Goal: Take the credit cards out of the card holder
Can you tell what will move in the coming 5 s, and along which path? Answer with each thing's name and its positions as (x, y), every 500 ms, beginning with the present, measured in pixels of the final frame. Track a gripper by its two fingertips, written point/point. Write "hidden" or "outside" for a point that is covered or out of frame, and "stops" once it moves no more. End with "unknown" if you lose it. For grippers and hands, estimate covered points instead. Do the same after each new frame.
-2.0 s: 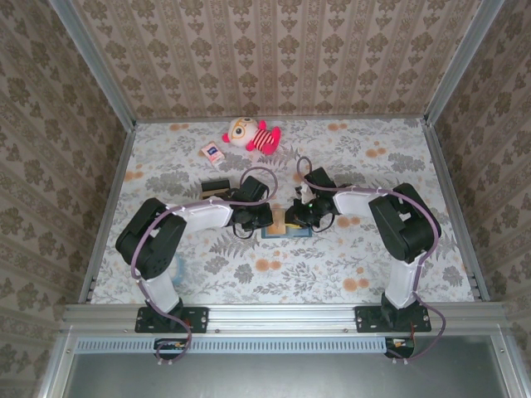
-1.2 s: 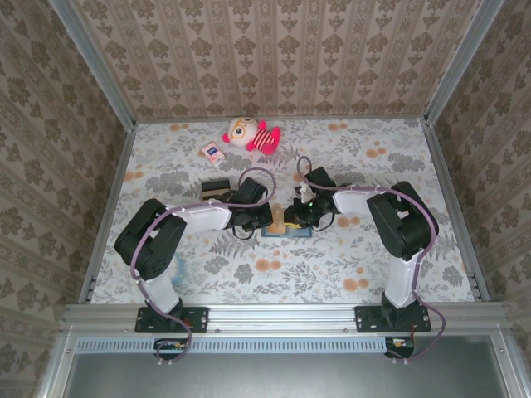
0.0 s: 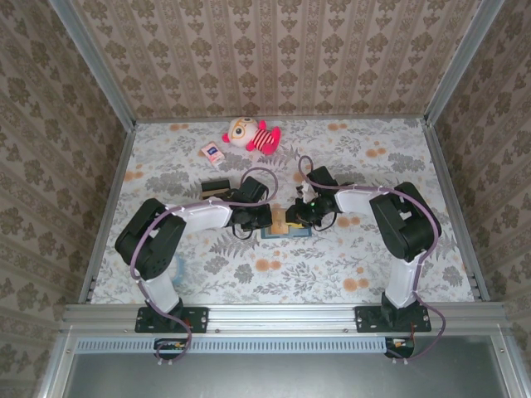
gold credit card: (279, 221) (278, 221) (287, 221) (291, 210) (289, 193) (284, 184) (277, 183) (266, 184) (251, 186) (235, 188) (220, 189)
robot's left gripper: (270, 222)/(271, 222) (270, 222)/(271, 222) (270, 222)/(273, 221) (268, 215)/(281, 212) (257, 193)/(276, 184) (277, 185)/(284, 180) (280, 181)/(281, 180) (270, 184)/(271, 184) (242, 174)/(242, 174) (217, 167)/(217, 167) (217, 186)/(217, 186)
robot's right gripper: (286, 222)/(289, 224) (284, 223)/(287, 224) (296, 222)/(296, 222) (300, 214)/(300, 214) (298, 193)/(298, 193) (292, 187)/(292, 187) (288, 185)/(288, 185) (286, 185)/(292, 191) (297, 184)/(312, 189) (301, 183)/(317, 190) (302, 186)/(319, 194)

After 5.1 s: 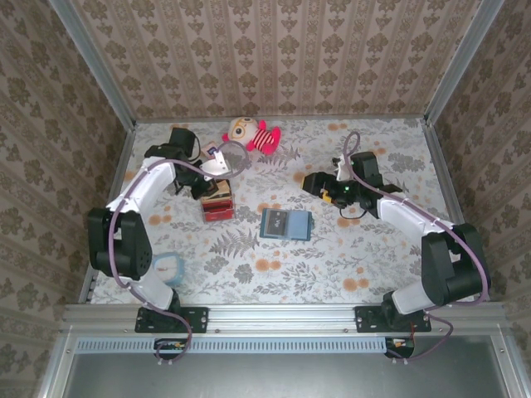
robot's left gripper: (218, 188)/(218, 189) (220, 192)/(220, 193) (218, 192)/(218, 192) (219, 184)/(220, 192) (221, 158)/(227, 171) (221, 163)/(242, 184) (204, 174)/(233, 184) (184, 182)/(213, 173) (221, 197)/(242, 187) (247, 219)/(258, 213) (264, 225)/(270, 222)
robot's right gripper: (302, 186)/(320, 194) (303, 186)/(320, 195) (301, 186)/(318, 195) (303, 185)/(320, 194) (291, 197)/(313, 200) (267, 222)/(290, 216) (274, 227)/(295, 221) (277, 225)/(295, 222) (282, 223)/(295, 222) stops

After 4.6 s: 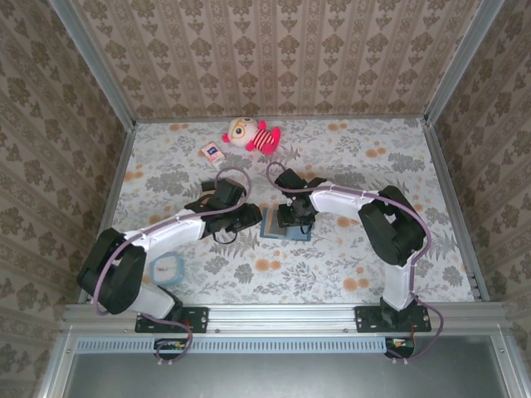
black credit card: (280, 222) (280, 222) (280, 222) (280, 222) (280, 222) (283, 222) (289, 223) (294, 223) stops
robot's left gripper: (251, 221)/(261, 216) (266, 225)/(272, 223) (268, 230)/(274, 226) (270, 230)/(275, 228) (271, 231)/(276, 228) (275, 229)/(279, 227) (275, 228)/(279, 226) (290, 221)/(299, 217) (288, 220)/(301, 215) (283, 223)/(289, 220) (289, 224)/(293, 221)
robot's right gripper: (286, 224)/(296, 222) (286, 224)/(296, 222) (286, 224)/(296, 222) (286, 224)/(296, 223) (286, 224)/(296, 223) (285, 223)/(295, 222) (285, 212)/(297, 212) (302, 196)/(320, 198) (301, 193)/(318, 195) (292, 210)/(299, 212) (302, 216)/(308, 217)

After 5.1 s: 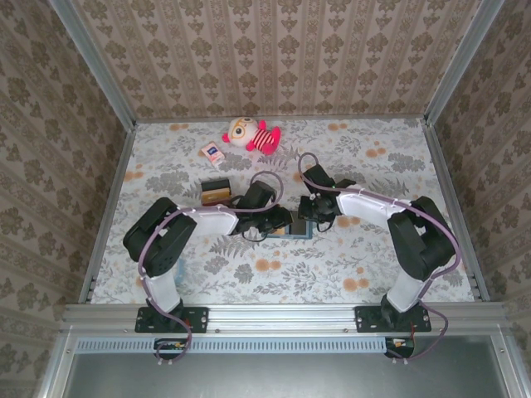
black credit card: (298, 222) (297, 222) (297, 222) (297, 222) (293, 222) (281, 220) (273, 204) (272, 194) (273, 186) (272, 183) (253, 180)
robot's left gripper: (289, 223)/(294, 220) (290, 223)/(294, 220) (292, 222)/(295, 220) (292, 221)/(293, 220) (290, 221)/(291, 220) (277, 218)/(278, 218) (269, 200)/(269, 200) (268, 189)/(268, 189) (266, 182)/(266, 182) (269, 181)/(270, 179) (257, 181)/(257, 181)
robot's right gripper: (303, 216)/(309, 217) (303, 220)/(308, 221) (301, 221)/(307, 222) (301, 221)/(307, 221) (302, 220)/(307, 221) (300, 220)/(305, 220) (283, 191)/(294, 195) (276, 183)/(282, 189) (274, 182)/(278, 187) (274, 181)/(275, 183) (276, 184)/(281, 190)

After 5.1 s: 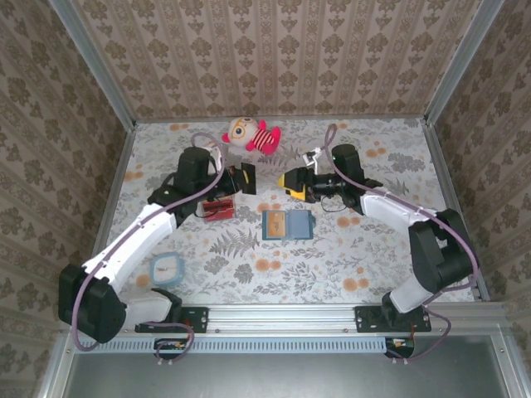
black credit card: (248, 179) hidden hidden hidden (216, 182) (215, 182) (215, 182) (215, 182) hidden hidden (215, 182)
robot's left gripper: (247, 176)/(248, 176) (216, 169)/(216, 169) (221, 169)/(221, 169) (216, 170)/(216, 170) (218, 179)/(218, 179) (218, 181)/(219, 184) (217, 165)/(220, 174) (209, 132)/(234, 147) (229, 161)/(257, 161) (247, 191)/(272, 187) (264, 214)/(272, 212)
robot's right gripper: (279, 184)/(287, 190) (293, 183)/(310, 189) (296, 185)/(316, 191) (296, 184)/(316, 190) (296, 184)/(315, 191) (295, 184)/(314, 191) (295, 186)/(313, 193) (280, 196)/(298, 202) (278, 217)/(289, 221) (285, 221)/(291, 223) (285, 220)/(289, 222)

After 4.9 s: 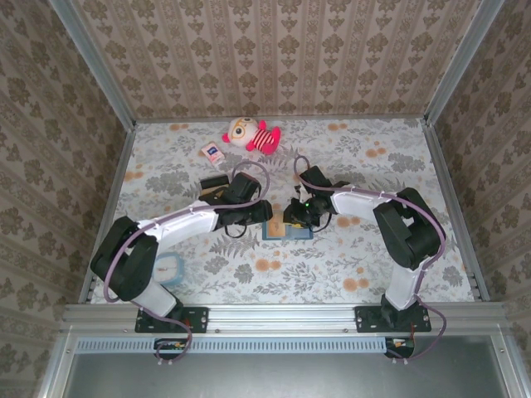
gold credit card: (275, 224) (275, 224) (275, 224) (275, 224) (274, 224) (275, 224) (279, 224) (286, 219) (286, 209) (272, 195) (263, 188)
robot's left gripper: (260, 214)/(270, 212) (267, 218)/(272, 216) (267, 220)/(270, 219) (267, 221)/(270, 221) (267, 222)/(270, 221) (267, 222)/(270, 221) (267, 222)/(269, 221) (266, 221)/(270, 220) (259, 207)/(273, 202) (247, 202)/(262, 190) (259, 188)/(263, 181)
robot's right gripper: (285, 222)/(290, 223) (284, 220)/(288, 222) (282, 221)/(286, 223) (281, 222)/(285, 223) (280, 223)/(284, 224) (282, 224)/(282, 224) (287, 224)/(287, 224) (295, 219)/(295, 219) (295, 207)/(295, 207) (281, 192)/(281, 192) (272, 187)/(272, 187)

